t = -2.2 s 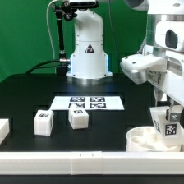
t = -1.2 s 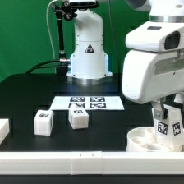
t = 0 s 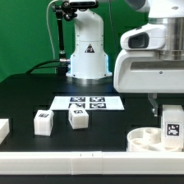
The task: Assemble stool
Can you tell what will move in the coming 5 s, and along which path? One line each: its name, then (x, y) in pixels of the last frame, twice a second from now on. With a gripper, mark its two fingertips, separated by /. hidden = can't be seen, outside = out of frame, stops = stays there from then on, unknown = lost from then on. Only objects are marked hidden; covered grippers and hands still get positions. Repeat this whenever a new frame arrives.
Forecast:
round white stool seat: (155, 142) (155, 142) (155, 142) (151, 141) (151, 141) stops
gripper: (163, 115)/(182, 115) (168, 113)/outside (172, 112)/outside (172, 111)/(178, 117) (182, 112)/(181, 117) outside/(179, 119) (175, 96)/(178, 105) (169, 91)/(176, 99) (169, 91)/(176, 99) (134, 92)/(151, 98) (127, 95)/(155, 96)

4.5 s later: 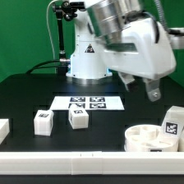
gripper: (134, 92)/(151, 98) (127, 95)/(155, 96) (111, 100)/(147, 96) (109, 107)/(141, 101) (90, 113)/(121, 108) (75, 115)/(106, 112) (67, 115)/(98, 113) (67, 113)/(97, 113) (67, 113)/(97, 113) (68, 117)/(97, 116) (68, 121)/(96, 119)

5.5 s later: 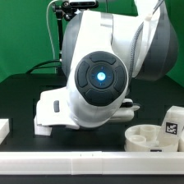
white stool leg with tags: (80, 117) hidden (100, 93) (106, 86) (112, 89) (116, 98) (121, 107) (136, 103) (138, 108) (140, 113) (141, 118)
gripper: (75, 122)/(89, 121) (80, 111)/(96, 110) (92, 97)/(108, 97) (96, 98)/(113, 97) (101, 88)/(119, 88) (108, 94)/(127, 93) (112, 95)/(132, 95) (128, 92)/(147, 91) (131, 95)/(151, 95) (132, 102)/(151, 101) (133, 106)/(152, 106)

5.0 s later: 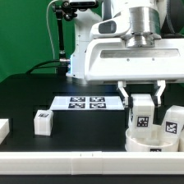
white stool leg with tags: (141, 118) (142, 119) (139, 120) (139, 120) (139, 120) (139, 120) (139, 120) (139, 120) (139, 120) (136, 119) (137, 119)
gripper: (133, 106)/(152, 106) (132, 106)/(153, 106) (121, 102)/(158, 101) (117, 88)/(156, 86) (112, 89)/(149, 87) (113, 87)/(150, 85) (113, 89)/(148, 90) (117, 99)/(151, 102) (119, 107)/(152, 110) (126, 109)/(144, 110) (127, 108)/(143, 111)

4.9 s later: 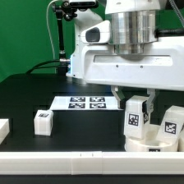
white stool leg with tags: (171, 126) (172, 132) (171, 132) (171, 132) stops
white stool leg with tags: (137, 119) (138, 120) (138, 121) (139, 121) (140, 122) (140, 122) (139, 122) (137, 124) stops
round white stool seat: (152, 139) (154, 142) (154, 142) (154, 142) (154, 142) (153, 142) (153, 142) (149, 142) stops
gripper: (128, 108)/(144, 111) (128, 109)/(137, 113) (136, 108)/(137, 114) (139, 108)/(134, 114) (147, 96)/(148, 108) (139, 99)/(155, 108) (144, 101)/(176, 103) (137, 105)/(173, 104) (129, 110)/(164, 105) (122, 112)/(150, 105) (123, 115)/(141, 107)

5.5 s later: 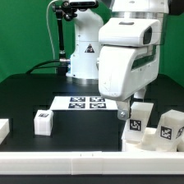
white stool leg with tags: (170, 132) (169, 131) (168, 130) (172, 127) (174, 122) (172, 118) (164, 117) (156, 115) (151, 114) stops
white stool leg with tags: (137, 124) (137, 124) (134, 125) (140, 125) (147, 125) (151, 124) (156, 124) (161, 123) (164, 123) stops
round white stool seat: (149, 142) (148, 142) (147, 142) (150, 141) (152, 139) (151, 138) stops
gripper: (126, 116)/(136, 108) (127, 115)/(135, 110) (122, 114)/(138, 111) (130, 113)/(150, 114) (144, 112)/(163, 114) (149, 111)/(164, 114) (156, 111)/(165, 116) (171, 111)/(170, 117) (176, 108)/(171, 117) (176, 97)/(179, 106) (171, 96)/outside

